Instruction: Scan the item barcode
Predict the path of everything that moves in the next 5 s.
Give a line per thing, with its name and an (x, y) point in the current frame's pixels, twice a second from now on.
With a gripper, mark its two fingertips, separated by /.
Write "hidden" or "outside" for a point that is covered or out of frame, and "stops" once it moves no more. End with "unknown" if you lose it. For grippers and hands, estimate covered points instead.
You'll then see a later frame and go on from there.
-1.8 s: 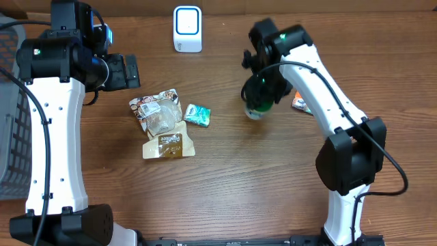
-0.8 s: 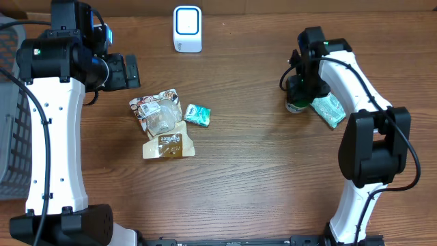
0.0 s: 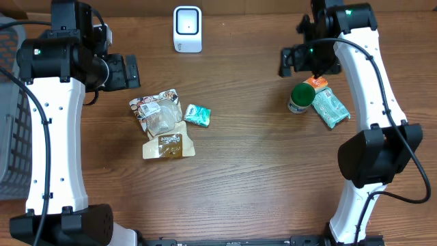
small teal tissue pack: (197, 115) (197, 115) (197, 115) (197, 115) (199, 116) (209, 114) (226, 108) (229, 117) (229, 117) (228, 118) (230, 122)
robot's right gripper: (281, 74)/(313, 72) (229, 80)/(247, 82) (208, 106)/(220, 109) (199, 106)/(216, 108) (203, 116)/(209, 115) (219, 114)/(220, 114) (233, 107)/(238, 109) (234, 104)/(245, 103) (237, 107)/(246, 103) (235, 117)/(242, 115) (240, 123)/(240, 123)

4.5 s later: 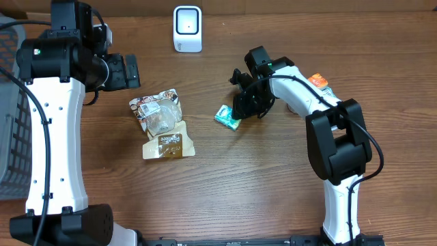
small teal tissue pack: (228, 118) (230, 124) (231, 97) (231, 79) (233, 77) (232, 82) (231, 86) (222, 76) (203, 45) (183, 13) (183, 8)
robot's right gripper: (235, 117)/(242, 114) (239, 123)/(239, 123) (241, 99)/(241, 99) (240, 87)/(240, 87) (246, 85)/(246, 85) (245, 87)/(245, 87) (238, 93)/(238, 93) (253, 52)/(253, 52) outside (202, 7)/(202, 6) (198, 15)/(198, 15)

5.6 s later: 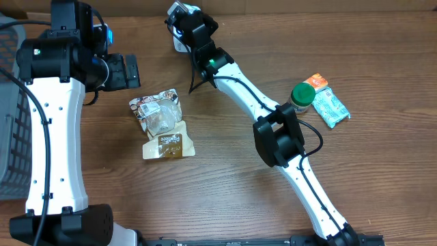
small teal tissue pack: (189, 10) (205, 7) (236, 22) (280, 59) (314, 82) (333, 98) (333, 107) stops
robot's right gripper: (198, 15)/(198, 15) (207, 9)/(207, 9) (266, 40)/(266, 40) (296, 62)/(296, 62) (328, 85)/(328, 85) (339, 102)/(343, 104) (335, 79)/(350, 87) (250, 72)/(268, 74) (184, 118)/(201, 115) (176, 130)/(193, 127) (171, 128)/(187, 124)

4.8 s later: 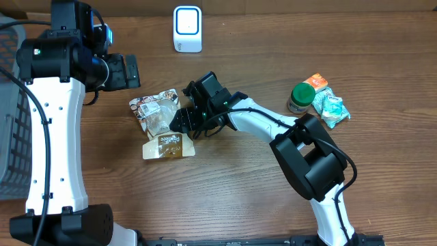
beige and brown snack pouch: (163, 125) (161, 126) (164, 130) (194, 118) (203, 124) (206, 124) (203, 125) (193, 124) (208, 107) (222, 90) (222, 66)
robot's right gripper: (174, 128)/(190, 125) (169, 130)/(180, 128) (181, 135)/(181, 135) (210, 113)/(210, 113) (214, 131)/(223, 132) (223, 123)/(241, 128) (202, 121)/(217, 127) (203, 131)/(203, 131) (226, 121)/(226, 121) (234, 89)/(234, 89) (235, 82)/(235, 82)

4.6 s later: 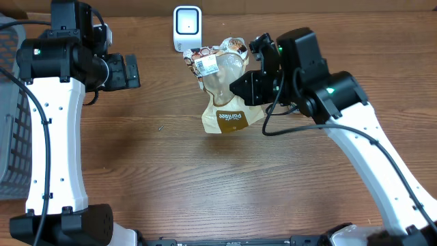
beige and brown snack pouch: (225, 86) (221, 61) hidden hidden (210, 13) (211, 12) (211, 16) (228, 26) (320, 57) (372, 94) (368, 122)
robot's right gripper: (234, 88)/(234, 88) (234, 71)/(234, 71) (234, 10)/(234, 10) outside (204, 13)/(204, 13) (207, 10)/(207, 10) (211, 13)/(211, 13) (237, 9)/(237, 9) (341, 51)/(341, 51) (384, 91)/(384, 91) (381, 115)/(383, 117)

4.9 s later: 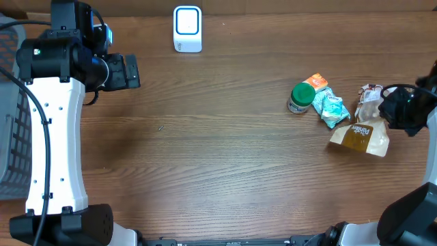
beige and brown snack pouch: (367, 121) (373, 128) (380, 136) stops
robot's right gripper: (382, 114)/(383, 115) (378, 112)/(385, 118) (362, 107)/(369, 114) (310, 91)/(324, 97) (265, 101)/(283, 102) (274, 94)/(308, 96) (278, 95)/(314, 99) (292, 69)/(331, 68) (320, 111)/(359, 107) (305, 140)/(339, 133) (304, 141)/(338, 135)

